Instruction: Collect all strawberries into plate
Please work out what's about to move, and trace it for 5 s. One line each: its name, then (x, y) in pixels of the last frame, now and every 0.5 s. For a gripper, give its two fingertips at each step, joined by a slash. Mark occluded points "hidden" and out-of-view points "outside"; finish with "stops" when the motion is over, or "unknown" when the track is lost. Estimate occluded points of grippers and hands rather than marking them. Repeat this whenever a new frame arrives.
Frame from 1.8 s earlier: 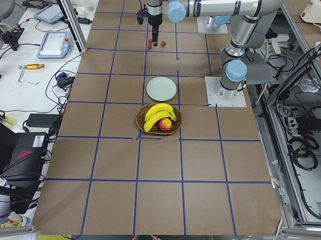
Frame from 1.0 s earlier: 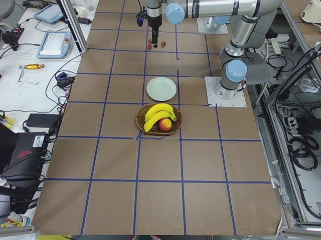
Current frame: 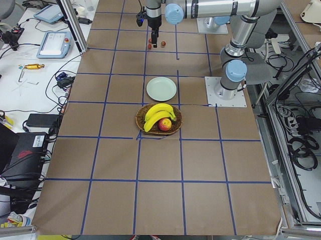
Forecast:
robot's left gripper: (156, 48)/(157, 38) (155, 48)/(157, 38) (155, 49)/(158, 40) (156, 49)/(158, 40) (156, 52)/(158, 43) (158, 51)/(161, 41) (158, 53)/(161, 43) (155, 50)/(159, 40) stops
robot's right gripper: (155, 0)/outside (155, 1)/outside (155, 2)/outside (155, 4)/outside (155, 5)/outside (156, 5)/outside (155, 7)/outside (153, 8)/(151, 1) (152, 13)/(151, 6) (151, 24)/(151, 18) (151, 33)/(152, 26)

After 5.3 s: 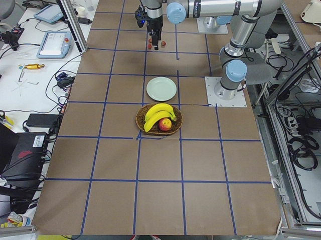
red strawberry: (150, 41) (150, 41) (150, 41) (150, 41) (149, 40) (145, 32) (144, 32) (147, 41) (151, 48) (153, 54) (154, 56)
robot's right gripper: (152, 36)/(153, 29) (152, 40)/(154, 34) (151, 43)/(154, 36) (151, 43)/(153, 37) (151, 42)/(152, 39) (146, 34)/(147, 32) (145, 33)/(145, 31) (148, 44)/(148, 42) (152, 52)/(152, 50) (155, 55)/(155, 53) (156, 57)/(155, 53)

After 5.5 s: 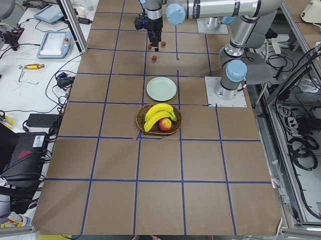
red strawberry: (149, 47) (149, 47) (149, 47) (149, 47) (149, 47) (149, 46) (148, 45) (149, 44) (152, 46) (154, 48) (155, 52)
robot's right gripper: (153, 46)/(152, 39) (151, 39)/(149, 32) (153, 43)/(150, 36) (151, 47)/(149, 40) (151, 48)/(149, 42) (151, 49)/(150, 44) (151, 48)/(150, 46) (148, 43)/(147, 41) (151, 44)/(150, 42) (156, 52)/(155, 50) (158, 55)/(156, 53)

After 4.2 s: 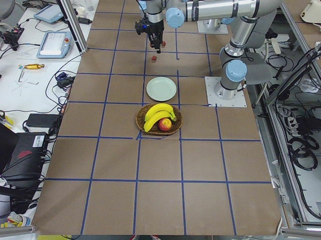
red strawberry: (152, 46) (154, 50) (156, 53) stops
robot's right gripper: (153, 47)/(152, 44) (157, 53)/(156, 51) (158, 55)/(157, 53) (158, 56)/(156, 52) (159, 50)/(156, 44) (162, 41)/(158, 34) (167, 39)/(162, 33) (165, 43)/(161, 37) (166, 46)/(162, 40) (167, 46)/(164, 40) (166, 45)/(165, 43)

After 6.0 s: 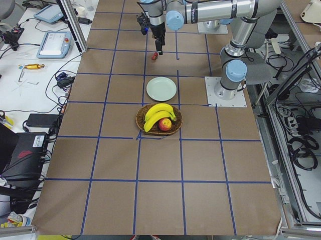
red strawberry: hidden hidden hidden (162, 50) (162, 55) (161, 59) stops
robot's left gripper: (161, 55)/(163, 46) (161, 55)/(163, 46) (159, 55)/(160, 46) (158, 57)/(158, 47) (158, 57)/(159, 48) (158, 58)/(159, 48) (159, 58)/(160, 48) (159, 56)/(159, 46) (159, 52)/(159, 43) (158, 53)/(157, 44) (159, 56)/(157, 48)
robot's right gripper: (157, 39)/(156, 36) (157, 41)/(155, 38) (162, 46)/(160, 44) (164, 54)/(162, 52) (165, 60)/(163, 58) (167, 62)/(163, 57) (166, 55)/(161, 48) (160, 32)/(158, 26) (159, 13)/(157, 6) (159, 7)/outside (156, 4)/outside

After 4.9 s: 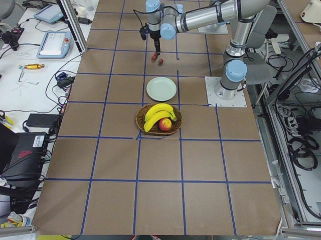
red strawberry: (161, 61) (161, 61) (161, 61) (161, 61) (161, 61) (161, 61) (160, 60) (157, 59) (157, 68) (156, 77) (156, 83)
robot's left gripper: (159, 55)/(157, 47) (159, 58)/(158, 49) (161, 60)/(159, 52) (163, 64)/(161, 56) (163, 65)/(161, 57) (162, 65)/(161, 59) (161, 63)/(160, 60) (156, 61)/(156, 58) (152, 72)/(152, 69) (156, 85)/(156, 82) (155, 88)/(156, 81)

